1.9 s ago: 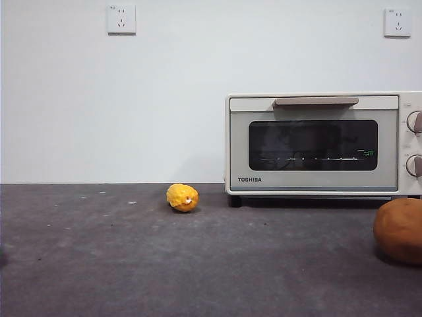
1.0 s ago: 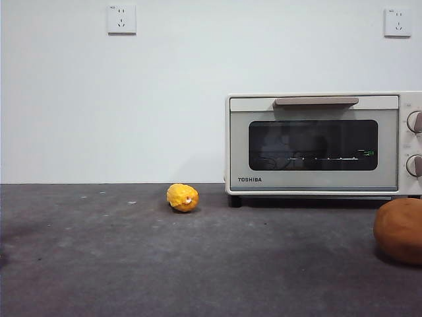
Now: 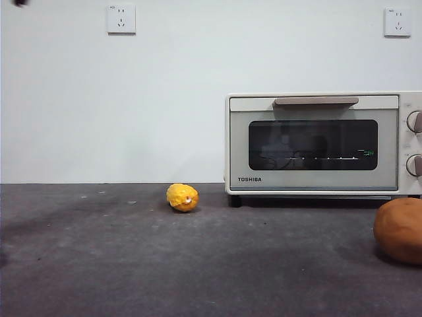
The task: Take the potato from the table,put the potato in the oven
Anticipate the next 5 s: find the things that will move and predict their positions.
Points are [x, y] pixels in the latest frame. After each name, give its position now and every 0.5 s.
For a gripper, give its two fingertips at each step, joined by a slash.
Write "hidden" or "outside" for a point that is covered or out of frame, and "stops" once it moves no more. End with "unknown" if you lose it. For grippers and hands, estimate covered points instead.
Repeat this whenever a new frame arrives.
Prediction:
left gripper: outside outside outside [262, 35]/[264, 33] [290, 48]/[292, 46] [301, 69]/[304, 66] [305, 82]/[307, 79] [305, 95]/[307, 92] [305, 98]/[307, 95] [306, 99]/[309, 96] [313, 102]/[316, 100]

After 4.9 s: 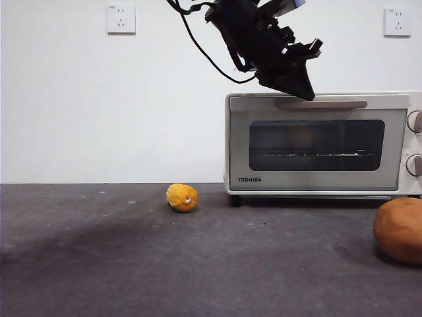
oven door with glass window: [316, 143] [321, 147] [323, 151] [325, 156] [329, 176] [331, 198] stops
left gripper: [311, 100]/[315, 98] [326, 117]/[330, 114] [326, 128]/[330, 124] [328, 140]/[331, 137] [332, 162]/[335, 159] [334, 180]/[337, 178] [324, 94]/[328, 91] outside outside outside outside

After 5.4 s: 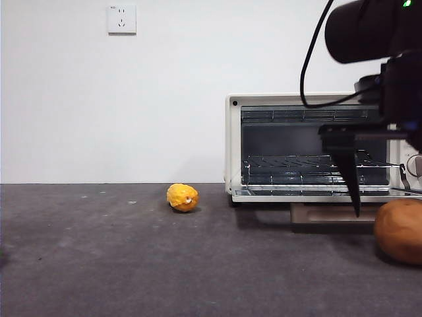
brown potato: [407, 231] [408, 231] [418, 213] [367, 139] [328, 117] [329, 135] [316, 144] stops
right gripper: [358, 217]/[421, 218] [362, 233]/[421, 234] [388, 233]/[421, 232] [335, 154]/[387, 156] [302, 127]/[347, 131] [306, 143]/[348, 146] [293, 150]/[337, 154] [298, 134]/[353, 140] outside outside outside

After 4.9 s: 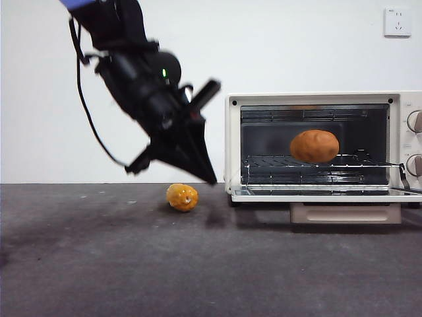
brown potato: [315, 147] [315, 147] [315, 147] [314, 143] [314, 137] [304, 143] stops
oven door with glass window: [331, 197] [331, 197] [331, 197] [331, 181] [329, 157] [316, 143] stops
left gripper: [213, 184]/[216, 182] [228, 200]/[231, 198] [230, 214]/[233, 212] [245, 202]/[248, 200] [258, 176]/[261, 174] [273, 116]/[274, 114] [274, 86]/[276, 84] outside outside outside outside

